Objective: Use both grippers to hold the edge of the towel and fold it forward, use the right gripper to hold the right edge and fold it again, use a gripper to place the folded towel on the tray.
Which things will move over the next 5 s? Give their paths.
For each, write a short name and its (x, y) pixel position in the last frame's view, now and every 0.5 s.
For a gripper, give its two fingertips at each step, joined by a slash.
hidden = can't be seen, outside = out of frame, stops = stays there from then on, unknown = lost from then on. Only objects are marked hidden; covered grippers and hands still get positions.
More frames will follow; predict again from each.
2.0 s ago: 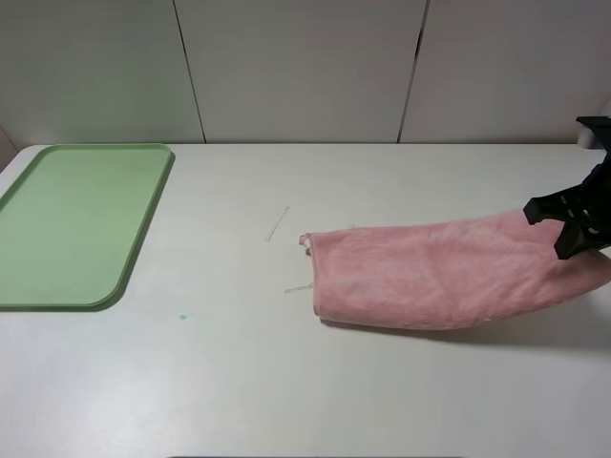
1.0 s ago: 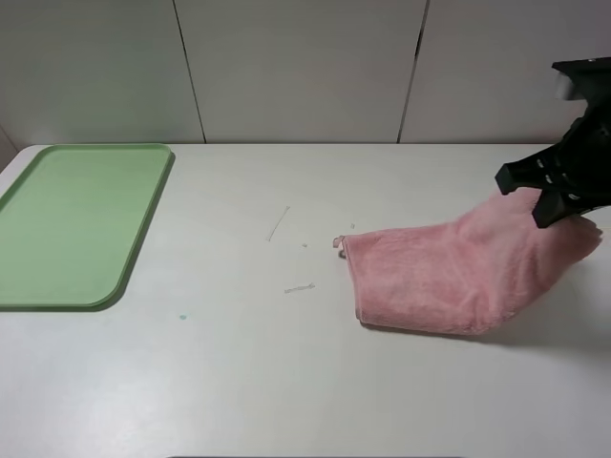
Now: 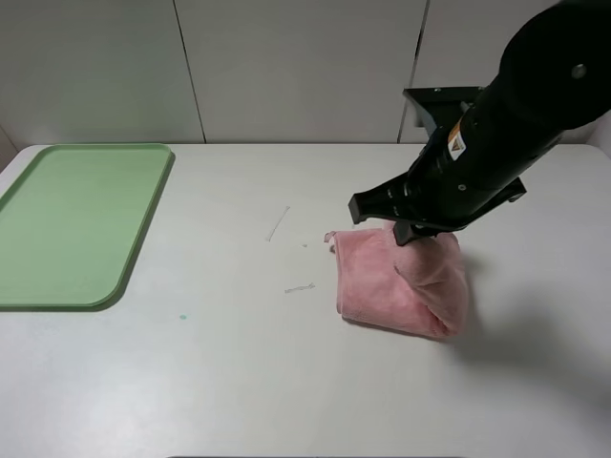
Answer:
pink towel: (402, 280) (394, 280) (392, 279) stops
right gripper: (394, 239)/(400, 245) (354, 235)/(360, 241) (350, 223)/(362, 228) (345, 211)/(364, 216) (341, 199)/(367, 203) (436, 210)/(465, 220) (533, 229)/(577, 242) (592, 266)/(609, 275) outside outside outside

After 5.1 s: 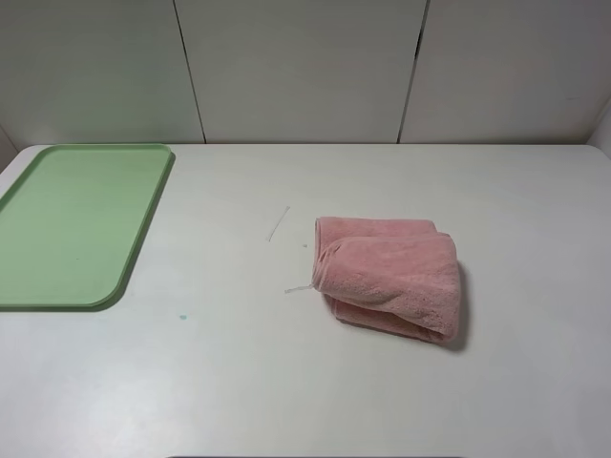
left gripper: outside outside outside outside (107, 264)/(109, 248) (225, 246)/(230, 233) (323, 248)/(328, 235) (362, 266)/(367, 254) (375, 280)/(379, 264) stops

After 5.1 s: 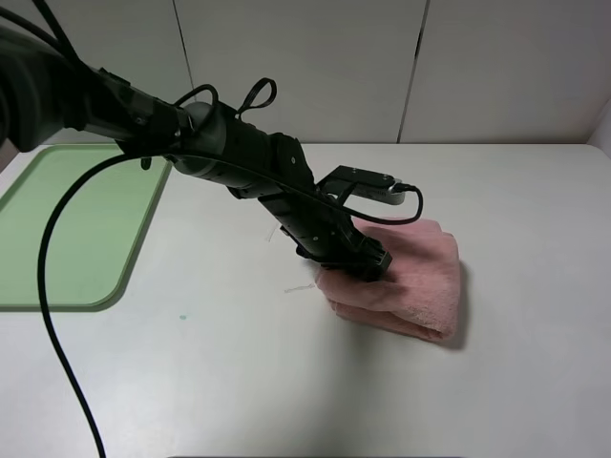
pink towel: (390, 277) (387, 275) (376, 270) (349, 256) (281, 219) (202, 180) (131, 156) (82, 147) (92, 177) (86, 190) (78, 202)
left gripper: (373, 283)/(378, 267) (370, 281)/(375, 271) (358, 269)/(363, 259) (332, 247)/(337, 238) (269, 206)/(273, 197) (191, 167)/(195, 158) (120, 144)/(124, 134) (72, 135)/(76, 126) (81, 165)/(85, 156) (79, 183)/(61, 175) (76, 199)/(34, 192)

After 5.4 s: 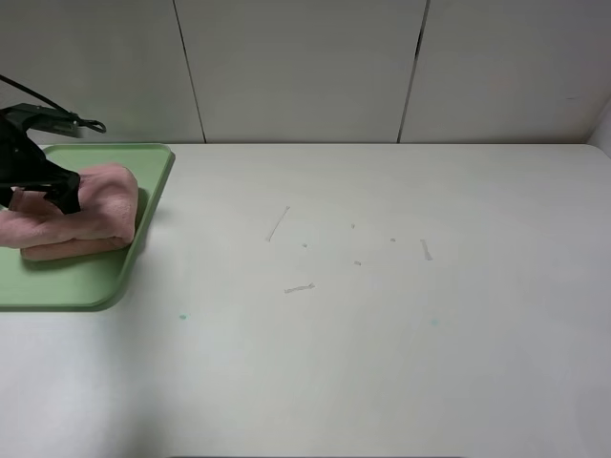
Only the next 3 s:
left gripper: (74, 213)/(10, 207) (57, 199)/(4, 188) (47, 191)/(0, 177) outside outside outside outside

